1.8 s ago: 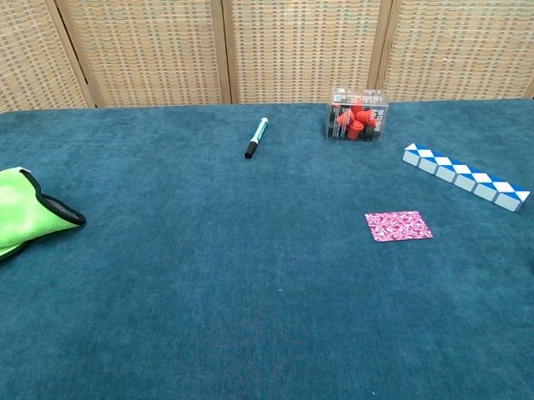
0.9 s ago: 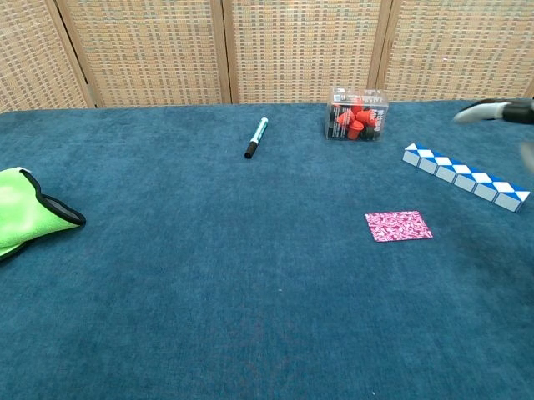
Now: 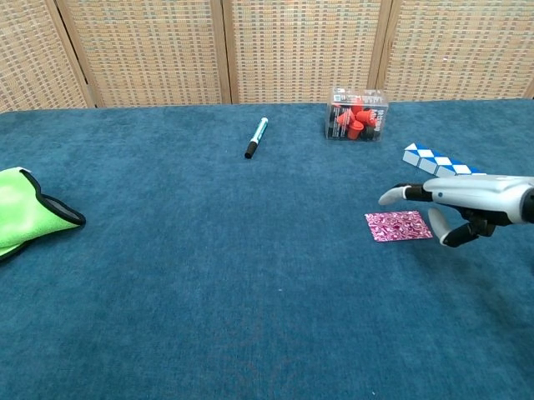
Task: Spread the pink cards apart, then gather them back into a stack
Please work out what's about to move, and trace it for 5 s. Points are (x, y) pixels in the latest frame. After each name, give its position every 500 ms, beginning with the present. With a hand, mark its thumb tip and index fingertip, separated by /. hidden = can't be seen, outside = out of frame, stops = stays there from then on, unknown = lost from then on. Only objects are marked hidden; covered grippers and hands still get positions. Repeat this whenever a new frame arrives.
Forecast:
pink patterned card: (398, 226) (397, 241) (399, 269) (400, 297) stops
pink patterned card: (398, 226) (400, 231) (403, 236) (406, 240) (403, 241) (381, 251) (359, 258) (353, 258) stops
silver and black robot hand: (431, 211)/(380, 202) (437, 238)/(383, 233) (446, 269)/(384, 266) (448, 257)/(382, 252) (436, 237)/(377, 232) (408, 255)/(354, 252) (377, 236)/(327, 224) (390, 217)/(352, 184) (404, 222)/(374, 183) (410, 238)/(381, 197) (410, 243)/(385, 207)

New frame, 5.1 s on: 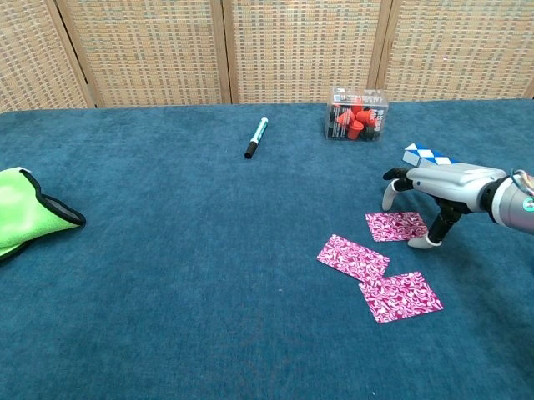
pink patterned card: (398, 226) (398, 226) (396, 225) (396, 222) (407, 237) (421, 277) (414, 287) (414, 296) stops
silver and black robot hand: (410, 243)/(385, 208) (408, 243)/(386, 211) (405, 241)/(385, 210) (406, 237)/(386, 206) (420, 254)/(394, 218) (436, 298)/(402, 255) (428, 307)/(395, 266) (430, 316)/(394, 273) (426, 312)/(395, 271) (398, 254)/(378, 210) (360, 267)/(350, 217)

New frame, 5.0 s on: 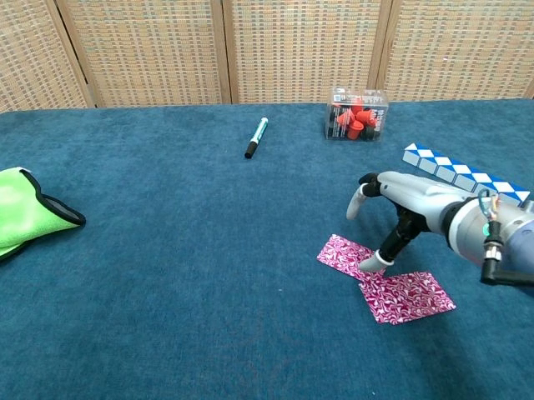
pink patterned card: (353, 258) (353, 258) (352, 256) (354, 250) (354, 246) (351, 247) (348, 242) (358, 239) (388, 273) (400, 288) (406, 292)
silver and black robot hand: (360, 267)/(350, 217) (350, 279)/(341, 230) (350, 279)/(346, 230) (357, 269)/(354, 224) (358, 265)/(355, 226) (355, 264)/(354, 231) (353, 259)/(352, 227) (366, 258)/(360, 221) (400, 291)/(389, 252) (413, 306)/(399, 266) (418, 313)/(401, 269)

